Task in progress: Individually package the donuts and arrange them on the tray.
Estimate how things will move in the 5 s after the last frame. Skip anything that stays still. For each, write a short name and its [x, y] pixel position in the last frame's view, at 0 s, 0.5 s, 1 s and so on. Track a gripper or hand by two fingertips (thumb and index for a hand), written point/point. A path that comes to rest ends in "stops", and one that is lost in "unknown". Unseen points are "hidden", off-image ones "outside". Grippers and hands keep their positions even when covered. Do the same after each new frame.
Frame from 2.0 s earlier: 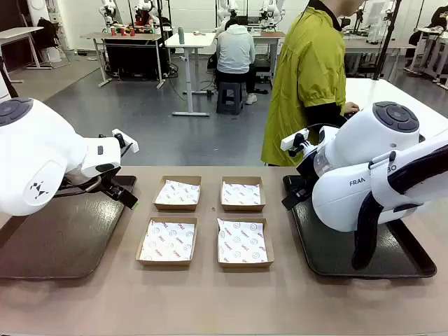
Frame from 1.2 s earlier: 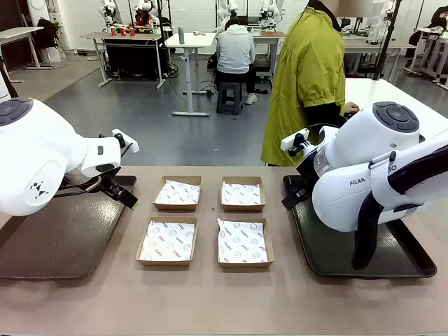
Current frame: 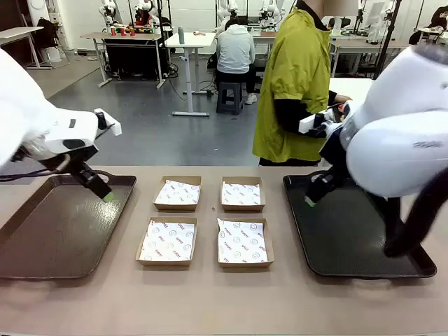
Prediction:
donut with colorful sprinkles: hidden hidden hidden [249, 126] [204, 129] [192, 137] [193, 141] [182, 146] [182, 148] [187, 143] [194, 138]
chocolate donut: hidden hidden hidden [283, 127] [240, 133] [230, 142] [234, 145] [226, 148] [225, 149] [229, 144] [235, 139]
yellow donut: hidden hidden hidden [244, 116] [209, 118] [201, 123] [199, 127] [186, 130] [185, 132] [191, 129] [198, 125]
red donut: [343, 108] [322, 111] [300, 113] [275, 116] [242, 120] [236, 127] [237, 129] [225, 131] [224, 132] [228, 129] [235, 125]
small black serving tray: hidden hidden hidden [264, 127] [223, 130] [213, 137] [214, 141] [204, 144] [204, 146] [209, 142] [216, 137]
hand on the left: outside outside outside [221, 119]/[215, 124] [183, 118]/[178, 124] [173, 124]/[167, 129] [167, 128]/[162, 133] [154, 133]/[149, 139] [153, 136]/[148, 142] [160, 133]/[154, 138] [168, 130]/[163, 134]
hand on the right: [350, 102]/[351, 106] [335, 106]/[339, 111] [320, 111]/[326, 116] [298, 117]/[305, 123] [266, 123]/[272, 130] [261, 133]/[269, 139] [263, 137]/[272, 143] [252, 139]/[261, 144] [251, 140]/[260, 143] [255, 137]/[264, 140] [261, 133]/[269, 136]
robot's left gripper: [111, 198]/[89, 179] [74, 199]/[53, 178] [79, 201]/[59, 180] [90, 185]/[74, 183] [35, 125]/[46, 160] outside/[2, 182] outside outside outside outside [59, 159]/[36, 188]
robot's right gripper: [334, 185]/[309, 202] [376, 190]/[349, 211] [372, 191]/[345, 212] [362, 189]/[338, 190] [421, 155]/[431, 120] outside outside stops

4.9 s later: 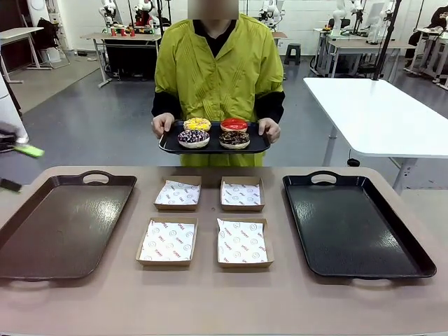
paper-lined cardboard box: [167, 242] [167, 242] [167, 242] [167, 242] [167, 242] [167, 242] [167, 242] [169, 228] [171, 178] [173, 161] [174, 156]
donut with colorful sprinkles: [193, 139] [197, 134] [199, 133] [200, 133] [202, 132] [202, 132] [202, 133] [202, 134] [202, 133] stops
yellow donut: [197, 125] [201, 122] [202, 121] [204, 120] stops
small black serving tray: [215, 138] [218, 134] [220, 133] stops
hand on the left: [167, 130]/[162, 134] [172, 128]/[167, 132] [174, 127]/[168, 131] [175, 125]/[170, 130] [177, 124]/[171, 129] [177, 124]/[171, 129] [178, 123]/[172, 129] [175, 122]/[170, 128] [194, 111]/[187, 119] [197, 120]/[204, 121] [193, 130]/[213, 124]
hand on the right: [260, 134]/[269, 136] [263, 132]/[271, 134] [265, 130]/[272, 133] [267, 129]/[273, 133] stops
robot's left gripper: [38, 158]/[21, 190] [117, 196]/[79, 211] [145, 218]/[109, 225] [161, 230]/[127, 235] [153, 242]/[144, 242] [149, 242]/[147, 242] [148, 242]/[148, 242] [147, 229]/[147, 229] [148, 173]/[148, 173] [151, 153]/[151, 153] [153, 152]/[153, 152]

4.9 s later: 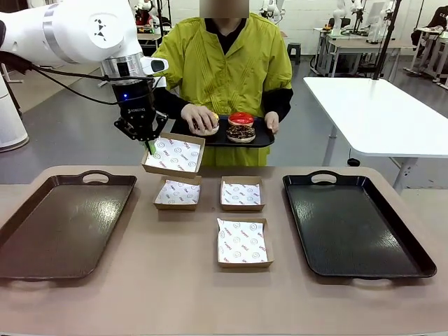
paper-lined cardboard box: [174, 155] [175, 156] [175, 157] [175, 158] [173, 159] [129, 174] [74, 194] [66, 202] [61, 207] [53, 216] [42, 234]
donut with colorful sprinkles: [204, 127] [194, 138] [185, 148] [175, 158] [174, 159] [133, 177] [82, 198] [74, 207] [69, 212] [61, 221] [50, 238]
yellow donut: [206, 118] [206, 120] [206, 122] [206, 123] [200, 126] [200, 125] [202, 123] [203, 121] stops
hand on the left: [194, 131]/[216, 125] [189, 125]/[202, 123] [184, 120]/[187, 122] [179, 114]/[173, 120] [169, 128]/[164, 132] [169, 130]/[164, 134] [171, 129]/[166, 134] [172, 127]/[168, 132] stops
robot's left gripper: [153, 152]/[152, 152] [153, 152]/[153, 152] [153, 152]/[153, 152] [153, 152]/[153, 152] [153, 153]/[152, 153] [113, 158]/[113, 158] [52, 188]/[52, 188] [38, 203]/[37, 203] [38, 204]/[38, 204] [35, 207]/[35, 207] [12, 232]/[12, 232]
robot's right gripper: outside outside outside outside outside [421, 197]/[409, 166] [353, 184]/[322, 163] [335, 203]/[298, 190] [337, 201]/[301, 186] [331, 204]/[294, 193] [296, 223]/[259, 222]

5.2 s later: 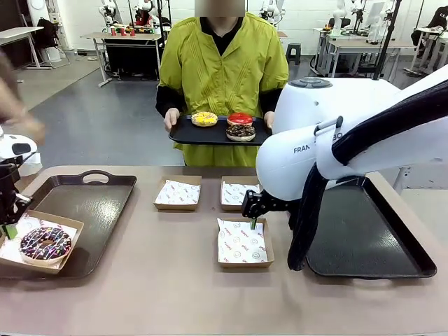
paper-lined cardboard box: [38, 242] [53, 240] [68, 238] [71, 241] [72, 244] stops
paper-lined cardboard box: [244, 243] [244, 243] [244, 243] [244, 243] [245, 243] [245, 243] [247, 226] [255, 183] [254, 156] [252, 152] [251, 153]
donut with colorful sprinkles: [46, 246] [60, 244] [75, 242] [78, 244] stops
hand on the left: [173, 125]/[169, 129] [173, 125]/[168, 129] [172, 125]/[168, 129] [172, 125]/[167, 131] [171, 125]/[167, 131] [172, 125]/[168, 131] [172, 124]/[168, 130] [172, 121]/[167, 128] [170, 116]/[162, 132] [200, 121]/[216, 116] [222, 133]/[246, 127]
robot's left gripper: [11, 237]/[11, 237] [26, 237]/[26, 237] [43, 234]/[43, 234] [60, 236]/[39, 236] [65, 233]/[34, 232] [65, 229]/[32, 228] [64, 225]/[31, 227] [7, 189]/outside outside outside outside
robot's right gripper: [290, 228]/[254, 227] [290, 235]/[255, 233] [287, 240]/[252, 238] [275, 245]/[263, 244] [271, 245]/[270, 245] [271, 247]/[270, 247] [267, 241]/[266, 241] [282, 189]/[281, 189] [283, 152]/[283, 152] [277, 150]/[277, 150] [276, 150]/[276, 150]

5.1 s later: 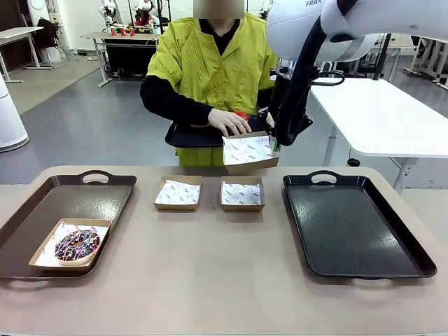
paper-lined cardboard box: [251, 153] [251, 153] [251, 153] [251, 153] [255, 155] [303, 171] [336, 196] [340, 212] [339, 218] stops
chocolate donut: [234, 131] [234, 112] [243, 135] [249, 151] [253, 153] [299, 169] [330, 195] [334, 211] [334, 217] stops
yellow donut: [200, 120] [200, 120] [201, 121] [200, 123] [196, 123] [190, 126] [189, 126] [195, 123] [203, 119] [209, 117] [210, 115]
red donut: [236, 118] [235, 119] [236, 120] [235, 120] [232, 123] [226, 125] [226, 125] [231, 122] [238, 119] [243, 117] [245, 116]
small black serving tray: [218, 132] [218, 132] [219, 133] [219, 134] [214, 134] [207, 137] [206, 137] [212, 133] [220, 130] [226, 128] [227, 126]
hand on the left: [226, 135]/[250, 131] [223, 115]/[250, 110] [228, 139]/[260, 132] [224, 150]/[251, 140] [178, 126]/[181, 121] [160, 132]/[154, 136] [159, 132]/[153, 135] [166, 129]/[160, 132] [175, 125]/[169, 128] [181, 122]/[174, 126] [182, 120]/[176, 124]
hand on the right: [268, 123]/[272, 128] [268, 123]/[272, 128] [268, 124]/[272, 129] [268, 124]/[272, 129] [264, 126]/[269, 130] [256, 131]/[262, 135] [256, 131]/[261, 135] [261, 128]/[267, 131] [268, 125]/[273, 129] [272, 123]/[277, 127] [273, 122]/[278, 126]
robot's left gripper: outside outside outside outside outside outside [69, 129]/[46, 149] [115, 146]/[88, 156] [146, 166]/[117, 168] [164, 183]/[137, 181] [166, 187]/[140, 184]
robot's right gripper: [276, 150]/[276, 150] [277, 150]/[276, 150] [277, 150]/[276, 150] [277, 150]/[276, 150] [277, 150]/[277, 150] [329, 162]/[329, 162] [371, 192]/[371, 192] [369, 214]/[368, 214] stops

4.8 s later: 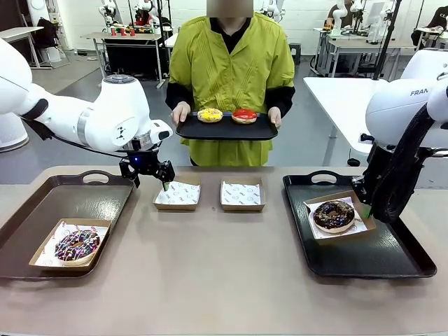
paper-lined cardboard box: [339, 218] [337, 221] [335, 224] [334, 231] [334, 238] stops
paper-lined cardboard box: [178, 193] [178, 193] [178, 193] [178, 193] [178, 193] [178, 193] [176, 193] [179, 184] [184, 159] [186, 144] [186, 141]
chocolate donut: [334, 216] [332, 220] [330, 223] [328, 230] [328, 236] stops
hand on the left: [182, 120]/[176, 125] [183, 120]/[177, 124] [184, 119]/[178, 123] [188, 119]/[182, 123] [187, 120]/[181, 123] [184, 120]/[178, 124] [183, 120]/[177, 123] [184, 119]/[176, 122] [189, 113]/[181, 118] [206, 103]/[206, 110] [202, 122]/[221, 117]
robot's left gripper: [166, 189]/[140, 186] [166, 186]/[139, 183] [167, 185]/[140, 183] [170, 182]/[143, 183] [162, 190]/[155, 191] [159, 191]/[158, 191] [159, 192]/[159, 192] [159, 186]/[159, 186] [165, 152]/[164, 152] [165, 137]/[165, 137] [166, 134]/[166, 134]
robot's right gripper: [368, 216]/[367, 216] [368, 216]/[367, 216] [364, 222]/[363, 222] [361, 229]/[360, 229] [368, 236]/[353, 234] [371, 238]/[351, 236] [381, 236]/[344, 231] [380, 226]/[345, 215] [436, 207]/[423, 175] outside outside

